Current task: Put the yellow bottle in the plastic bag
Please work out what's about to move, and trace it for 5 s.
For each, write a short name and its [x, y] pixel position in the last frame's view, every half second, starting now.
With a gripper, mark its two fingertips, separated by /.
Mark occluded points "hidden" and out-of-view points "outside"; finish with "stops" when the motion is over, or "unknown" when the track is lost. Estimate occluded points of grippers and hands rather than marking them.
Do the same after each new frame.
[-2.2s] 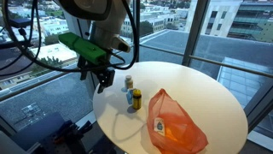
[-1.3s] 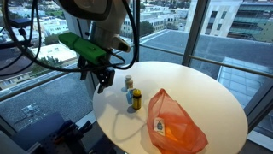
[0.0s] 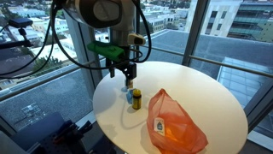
yellow bottle: [136, 99] [136, 99] [136, 99] [136, 99] [136, 99] [136, 99] [136, 99] [137, 97] [140, 89] [143, 80] [149, 72]
gripper: [127, 86]/[113, 78] [134, 89]/[122, 82] [135, 91]/[123, 84] [135, 90]/[124, 83] [138, 91]/[127, 84] [139, 96]/[129, 88] [141, 97]/[133, 90] [140, 96]/[135, 92] [141, 90]/[136, 86] [144, 77]/[139, 73] [152, 66]/[146, 62]

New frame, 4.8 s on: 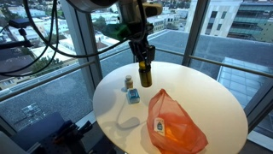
yellow bottle: [145, 74] [155, 69] [167, 78] [166, 93] [165, 107] [168, 115] [170, 116] [166, 113] stops
gripper: [148, 70]/[142, 66] [159, 64]/[152, 60] [171, 73]/[164, 67] [170, 88]/[164, 81] [169, 105]/[163, 96] [174, 114]/[168, 105] [176, 114]/[170, 106] [170, 110]/[164, 104] stops

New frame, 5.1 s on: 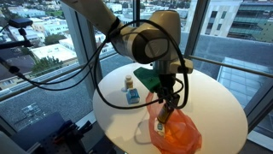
yellow bottle: [165, 113] [172, 113] [174, 114] [174, 114] [174, 114] [174, 114] [174, 114] [174, 114] [174, 114] [174, 115] [175, 116]
gripper: [169, 112]/[161, 104] [171, 114]/[159, 101] [174, 108]/[162, 95] [181, 112]/[168, 98] [183, 113]/[170, 98] [183, 113]/[169, 98] [184, 113]/[172, 99] [186, 111]/[174, 97] [185, 112]/[175, 101] [182, 111]/[178, 107] [185, 103]/[185, 102]

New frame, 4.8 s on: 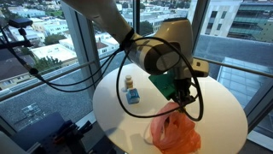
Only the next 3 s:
yellow bottle: [174, 115] [178, 118] [180, 121] [183, 124] stops
orange plastic bag: [175, 130] [177, 126] [179, 124] stops
gripper: [183, 107]/[183, 107] [188, 96]/[187, 95] [187, 83]/[186, 83] [184, 85]/[175, 80] [175, 86]/[160, 77] [159, 87]/[144, 78] [145, 88]/[129, 79]

